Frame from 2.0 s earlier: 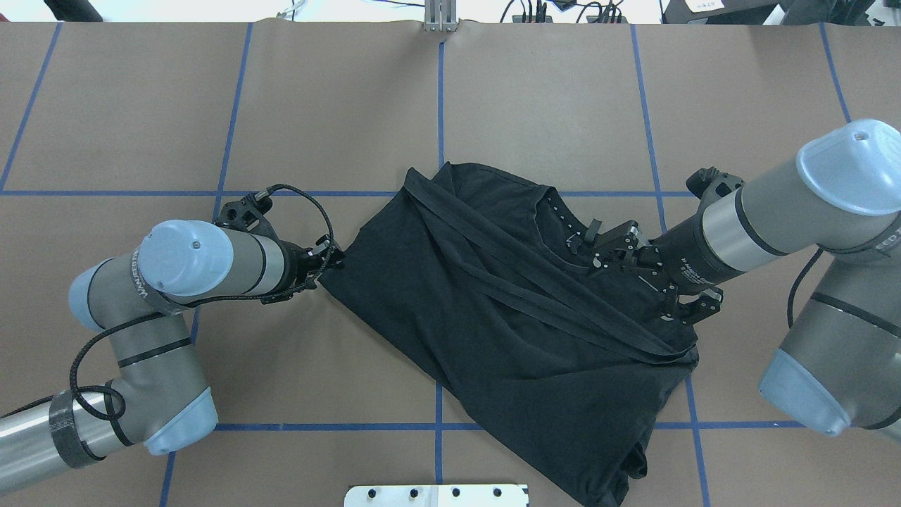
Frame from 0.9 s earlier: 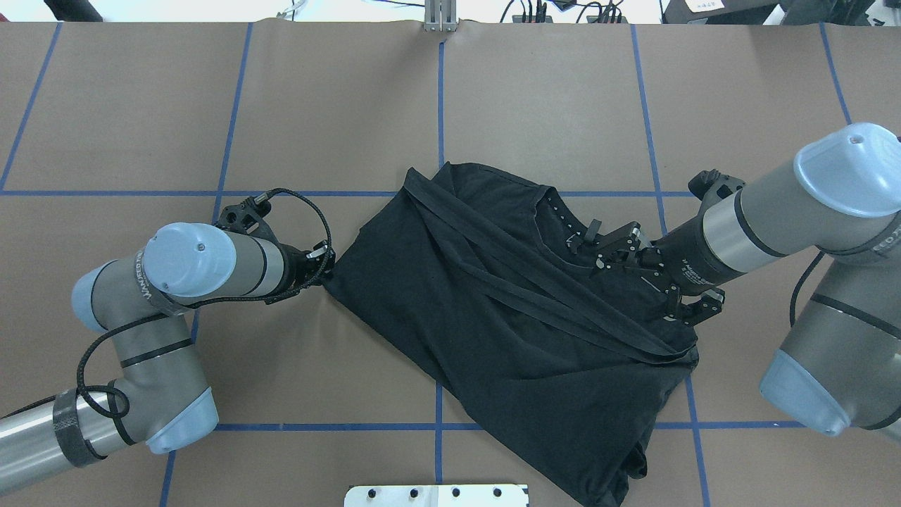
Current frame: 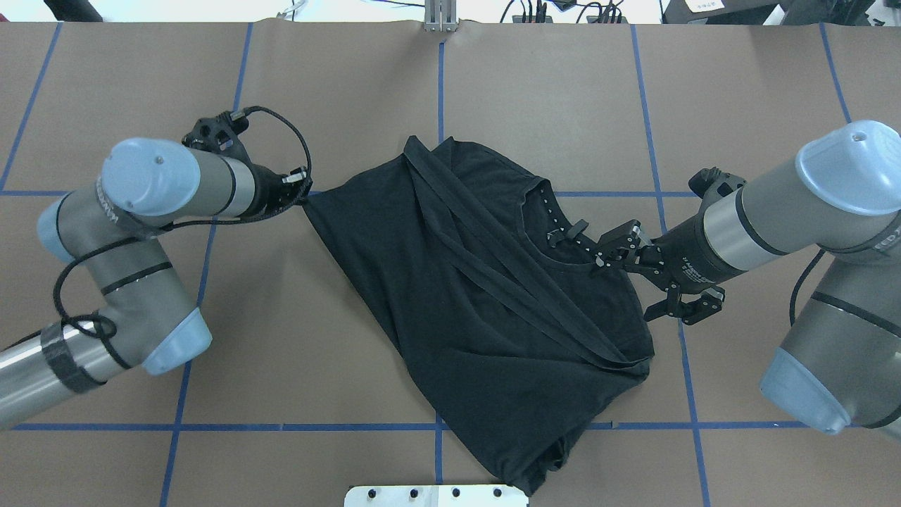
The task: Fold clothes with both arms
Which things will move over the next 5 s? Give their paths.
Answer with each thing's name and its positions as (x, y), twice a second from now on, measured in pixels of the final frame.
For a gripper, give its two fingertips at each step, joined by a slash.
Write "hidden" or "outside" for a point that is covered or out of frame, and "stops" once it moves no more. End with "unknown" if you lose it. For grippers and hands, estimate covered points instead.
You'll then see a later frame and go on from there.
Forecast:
black T-shirt: (486, 299) (451, 258) (444, 232) stops
robot's left gripper: (303, 201)/(304, 201) (325, 102)/(326, 101) (353, 62)/(353, 61) (355, 58)/(368, 52) (310, 98)/(350, 80) (265, 120)/(309, 107) (234, 139)/(279, 127) (230, 142)/(275, 130) stops
robot's right gripper: (594, 275)/(644, 314) (593, 275)/(643, 313) (590, 273)/(639, 311) (566, 261)/(614, 298) (514, 272)/(563, 303) (474, 286)/(527, 296) (472, 300)/(499, 292) (466, 318)/(488, 306) (465, 327)/(482, 317) (468, 331)/(481, 324) (469, 334)/(482, 327)

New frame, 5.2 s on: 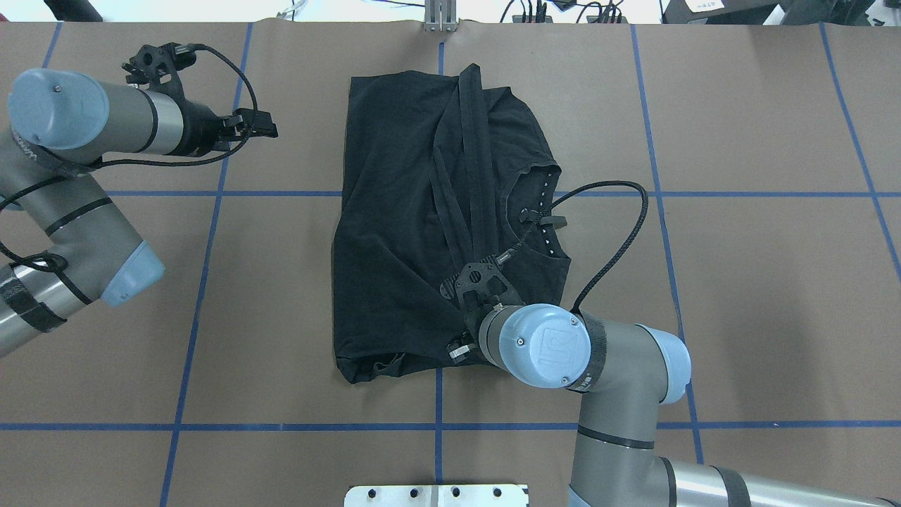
black T-shirt: (441, 228) (441, 228) (441, 228) (441, 228) (441, 228) (441, 228) (441, 228) (441, 228) (442, 229) (449, 235) (458, 242)
robot's right gripper: (471, 333)/(482, 326) (478, 329)/(489, 322) (491, 328)/(496, 325) (502, 328)/(502, 328) (508, 331)/(508, 331) (496, 341)/(509, 333) (495, 344)/(506, 337) (499, 346)/(502, 345) (505, 344)/(505, 344) (557, 349)/(557, 349) (571, 354)/(577, 351)

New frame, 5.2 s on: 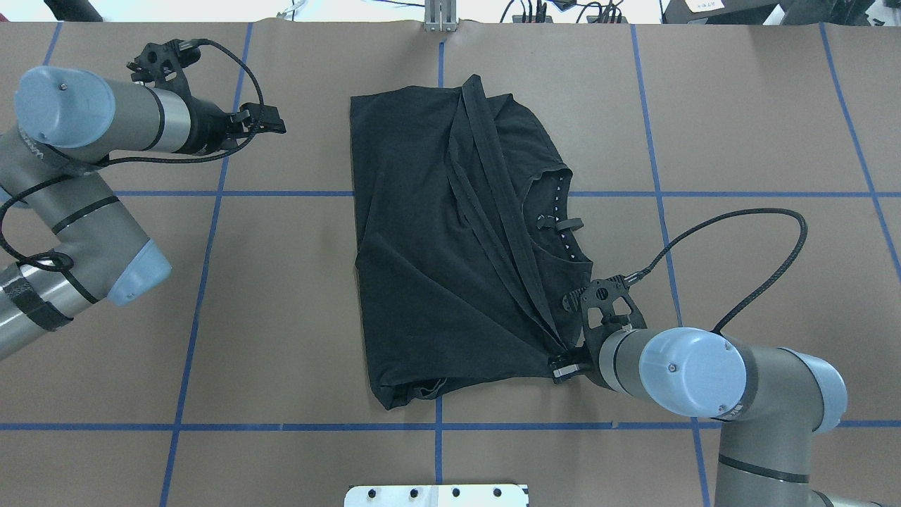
robot's left gripper: (238, 143)/(282, 128) (238, 143)/(282, 128) (238, 143)/(282, 128) (238, 143)/(282, 128) (239, 144)/(282, 128) (239, 144)/(283, 128) (239, 144)/(283, 127) (239, 144)/(283, 127) (240, 143)/(283, 127) (251, 151)/(293, 130) (290, 220)/(323, 180)
robot's right gripper: (565, 356)/(582, 349) (554, 352)/(584, 354) (552, 349)/(580, 356) (544, 340)/(571, 347) (545, 336)/(574, 344) (547, 336)/(577, 344) (547, 336)/(578, 345) (548, 337)/(578, 345) (560, 339)/(564, 340) (563, 341)/(565, 342) (567, 356)/(570, 357)

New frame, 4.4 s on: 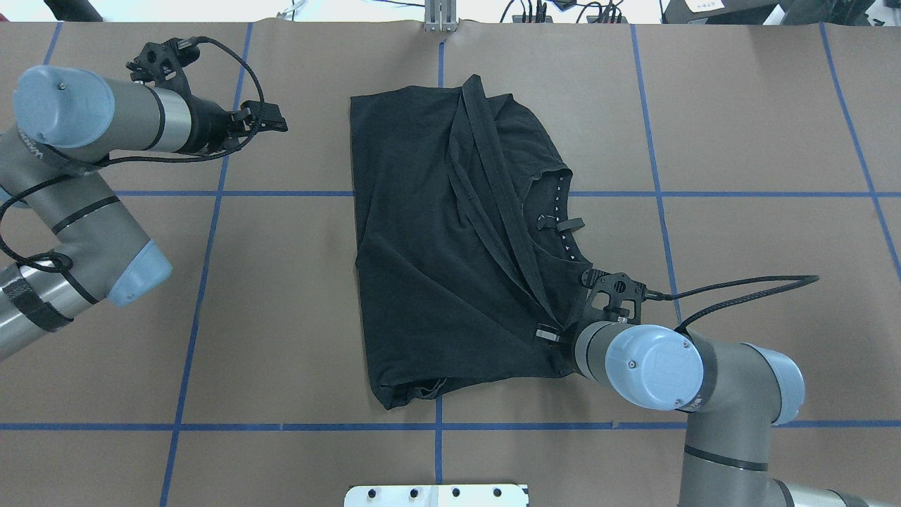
black T-shirt: (462, 245) (467, 255) stops
robot's left gripper: (244, 145)/(287, 127) (277, 196)/(313, 161) (320, 274)/(346, 226) (337, 350)/(362, 302) (352, 393)/(375, 348) (359, 413)/(383, 372) (361, 414)/(384, 374) (365, 416)/(385, 381) (372, 419)/(389, 388) (385, 400)/(385, 399) (387, 387)/(387, 386)
robot's right gripper: (560, 339)/(563, 340) (566, 351)/(569, 352) (565, 366)/(568, 367) (564, 367)/(566, 369) (564, 367)/(566, 369) (562, 368)/(564, 370) (556, 366)/(557, 368) (556, 365)/(558, 368) (556, 364)/(558, 367) (557, 363)/(559, 365) (559, 356)/(560, 359)

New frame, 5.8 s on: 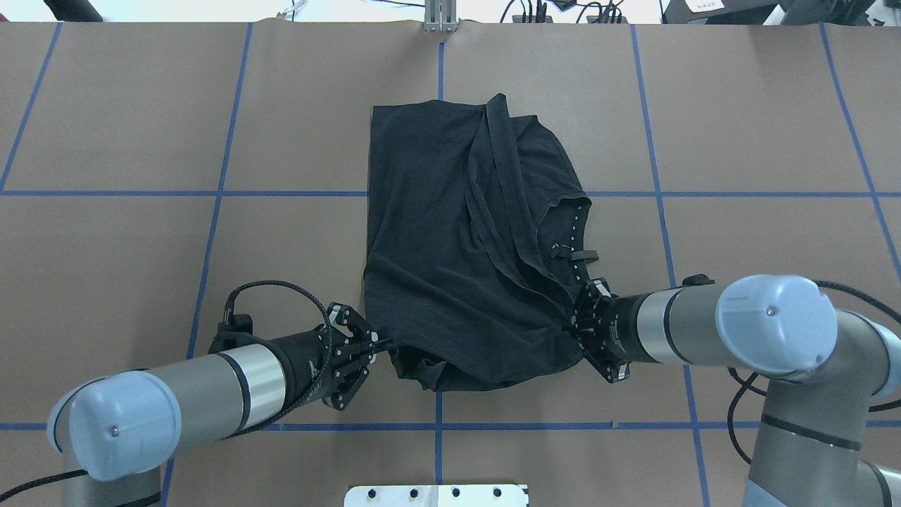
black T-shirt: (473, 246) (475, 225) (477, 203) (478, 187) (475, 179) (477, 172) stops
robot's left gripper: (384, 324)/(384, 323) (372, 249)/(372, 248) (368, 192)/(369, 191) (362, 157)/(362, 156) (359, 123)/(359, 122) (360, 109)/(362, 99) (339, 102)/(354, 54) (316, 105)/(337, 58) (235, 118)/(275, 89) (96, 127)/(146, 129) outside/(3, 151)
robot's right gripper: (568, 318)/(569, 321) (562, 252)/(562, 255) (563, 189)/(563, 192) (554, 139)/(554, 142) (544, 116)/(544, 119) (540, 104)/(540, 110) (547, 58)/(549, 100) (576, 49)/(589, 95) (659, 56)/(692, 95) (762, 118)/(810, 138) (867, 196)/outside

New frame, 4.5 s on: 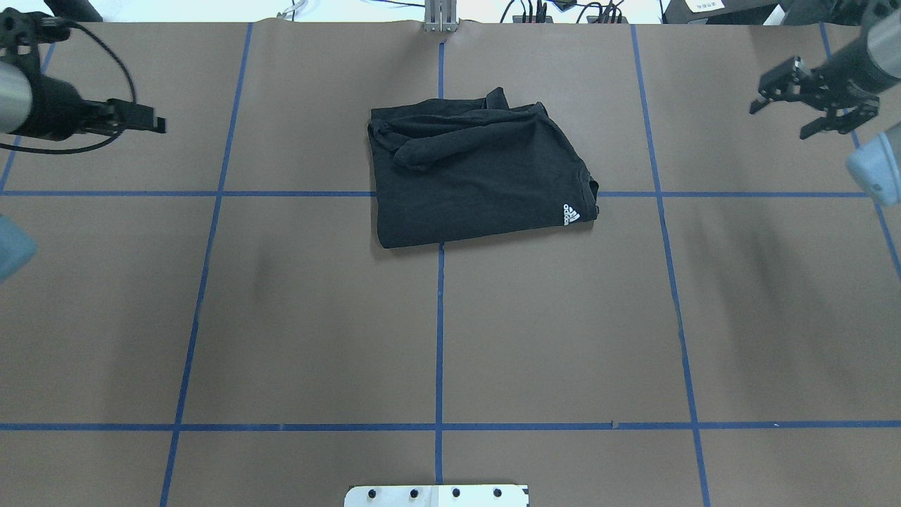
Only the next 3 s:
robot's left gripper: (96, 127)/(146, 129) outside/(3, 151) outside outside outside stops
robot's right gripper: (763, 118)/(810, 138) (867, 196)/outside outside outside stops

